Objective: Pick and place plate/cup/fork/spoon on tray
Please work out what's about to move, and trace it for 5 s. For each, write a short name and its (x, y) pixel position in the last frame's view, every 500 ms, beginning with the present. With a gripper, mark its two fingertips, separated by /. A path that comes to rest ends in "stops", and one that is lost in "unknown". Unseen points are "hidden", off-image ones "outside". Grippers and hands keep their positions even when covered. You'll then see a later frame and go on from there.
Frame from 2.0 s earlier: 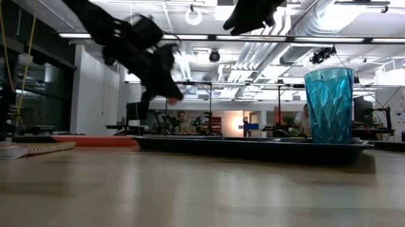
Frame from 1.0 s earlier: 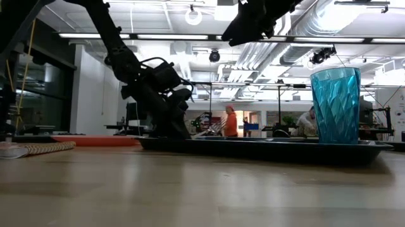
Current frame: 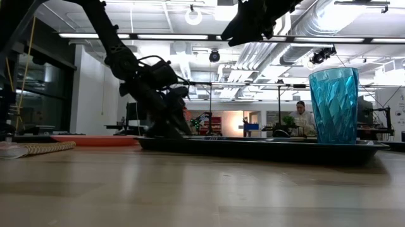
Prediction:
black tray: (259, 149) (259, 149) (259, 149) (259, 149) (259, 149) (259, 149) (259, 149) (252, 149) stops
robot's left gripper: (184, 140)/(189, 134) (186, 92)/(188, 87) (150, 32)/(150, 32) (136, 20)/(136, 19) (142, 38)/(142, 38) (134, 88)/(134, 88) (126, 131)/(126, 131) (131, 138)/(131, 138) (135, 134)/(135, 134) stops
robot's right gripper: (223, 39)/(229, 45) (219, 34)/(227, 42) (220, 36)/(227, 43) (219, 34)/(225, 42) (205, 49)/(213, 56) (202, 121)/(203, 121) (201, 135)/(201, 135) (197, 146)/(198, 146) (193, 142)/(193, 142) stops

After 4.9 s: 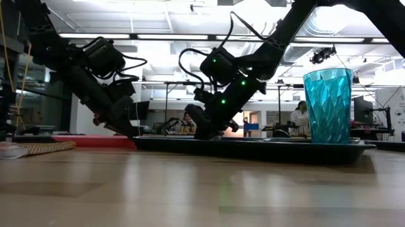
robot's left gripper: (135, 137)/(135, 137) (135, 136)/(135, 136) (135, 136)/(135, 136) (135, 136)/(135, 136) (136, 136)/(136, 136) (136, 136)/(136, 136) (136, 136)/(136, 136) (136, 136)/(136, 136) (138, 134)/(138, 134) (139, 133)/(139, 133) (131, 112)/(131, 112)
robot's right gripper: (193, 143)/(193, 143) (190, 141)/(190, 141) (182, 138)/(182, 138) (181, 139)/(181, 139) (180, 141)/(180, 141) (180, 142)/(180, 142) (181, 142)/(181, 142) (179, 138)/(179, 138) (181, 146)/(181, 146) (177, 140)/(177, 140) (199, 101)/(199, 101)

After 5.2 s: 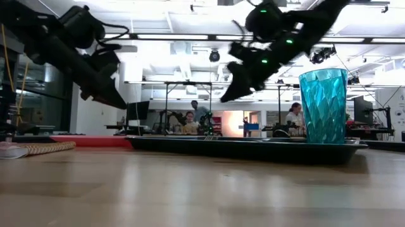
red plate: (97, 141) (97, 141) (107, 127) (122, 104) (137, 82) (169, 76) (215, 102) (242, 118) (246, 128) (247, 138) (247, 143)
robot's left gripper: (124, 107)/(125, 107) (103, 119)/(103, 119) (102, 132)/(101, 141) (108, 130)/(108, 132) (138, 74)/(138, 74) (152, 65)/(152, 65) (201, 93)/(201, 93) (233, 114)/(233, 115) (237, 109)/(234, 118) (240, 101)/(236, 116) (230, 63)/(228, 70)
robot's right gripper: (219, 101)/(219, 101) (231, 88)/(231, 88) (230, 87)/(230, 87) (230, 87)/(230, 87) (229, 84)/(229, 84) (247, 38)/(247, 38) (261, 22)/(261, 22) stops

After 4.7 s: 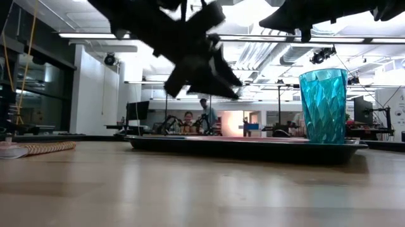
metal spoon: hidden hidden hidden hidden hidden hidden hidden (148, 81) (176, 110) (179, 127) hidden
robot's left gripper: (238, 84)/(235, 96) (206, 50)/(201, 47) (79, 59)/(66, 37) outside outside outside (30, 48)/(30, 48) (162, 75)/(162, 75) (188, 109)/(188, 109) (184, 126)/(184, 126) (182, 138)/(182, 138)

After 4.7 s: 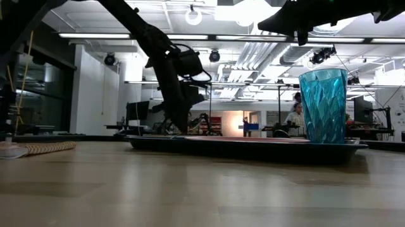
robot's left gripper: (183, 130)/(183, 130) (181, 138)/(182, 138) (182, 136)/(185, 136) (186, 59)/(190, 55) (138, 24)/(138, 24) outside outside outside outside outside (105, 13)/(104, 13)
robot's right gripper: (258, 26)/(258, 26) (258, 27)/(258, 27) (258, 27)/(258, 27) (258, 31)/(258, 31) (258, 31)/(258, 31) (258, 31)/(258, 31) (258, 29)/(258, 29) (258, 29)/(258, 29) (258, 25)/(261, 31) (257, 25)/(261, 33) (257, 28)/(262, 36)

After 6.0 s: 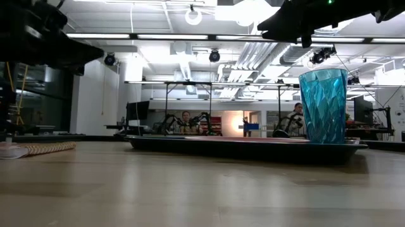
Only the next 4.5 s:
robot's right gripper: (257, 28)/(262, 36) (267, 26)/(271, 34) (304, 26)/(304, 27) (318, 30)/(318, 30) (319, 40)/(319, 40) (321, 53)/(321, 53) stops

